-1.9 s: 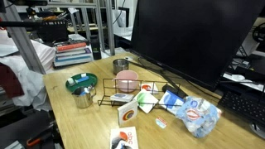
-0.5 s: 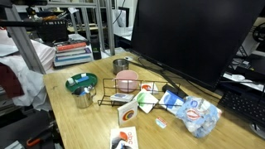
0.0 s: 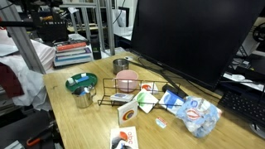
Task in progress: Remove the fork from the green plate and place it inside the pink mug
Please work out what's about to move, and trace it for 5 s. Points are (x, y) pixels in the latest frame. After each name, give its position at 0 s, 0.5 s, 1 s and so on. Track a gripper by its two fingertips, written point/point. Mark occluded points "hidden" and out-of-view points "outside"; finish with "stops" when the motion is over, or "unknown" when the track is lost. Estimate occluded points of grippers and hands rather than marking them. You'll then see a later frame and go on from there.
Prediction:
gripper: (59, 22)/(41, 26) (74, 36)/(53, 35) (74, 35)/(53, 34) (80, 39)/(61, 37) (86, 56)/(69, 53) (86, 56)/(70, 54) (88, 62)/(73, 59) (88, 69)/(75, 66) (88, 70)/(74, 67) (85, 76)/(72, 72) (89, 77)/(75, 75)

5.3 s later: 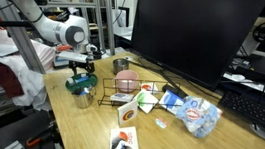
blue-handled fork: (82, 79) (82, 79) (82, 79) (82, 79) (82, 79) (81, 79) (81, 80) (82, 80) (82, 79) (82, 79) (86, 68)
gripper: (89, 77)/(76, 75) (90, 77)/(77, 74) (91, 79)/(78, 76) (90, 81)/(78, 78) (91, 81)/(78, 78) (90, 80)/(77, 79) (88, 81)/(77, 79) (86, 80)/(82, 80) (86, 80)/(83, 80) (87, 79)/(83, 78) (89, 67)/(86, 66)

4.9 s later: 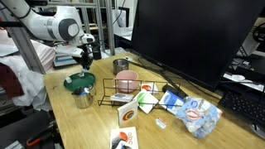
blue-handled fork: (84, 70) (94, 57) (108, 48) (110, 48) (113, 47) (119, 49) (125, 51) (127, 58) (129, 63) (129, 67) (131, 71)
gripper: (88, 69)/(85, 69) (98, 55)/(94, 55) (112, 48)/(108, 48) (115, 46)/(112, 46) (115, 46)/(112, 46) (119, 45)/(116, 45) (130, 49)/(127, 49) (136, 57)/(133, 57) (133, 61)/(130, 61) (133, 64)/(130, 64) (136, 69)/(133, 69)

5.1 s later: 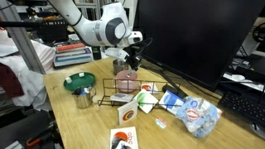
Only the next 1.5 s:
blue-handled fork: (132, 72) (131, 73) (129, 77) (129, 77)
gripper: (136, 70)/(133, 69) (135, 71)/(133, 70) (138, 71)/(130, 69) (140, 66)/(129, 63)

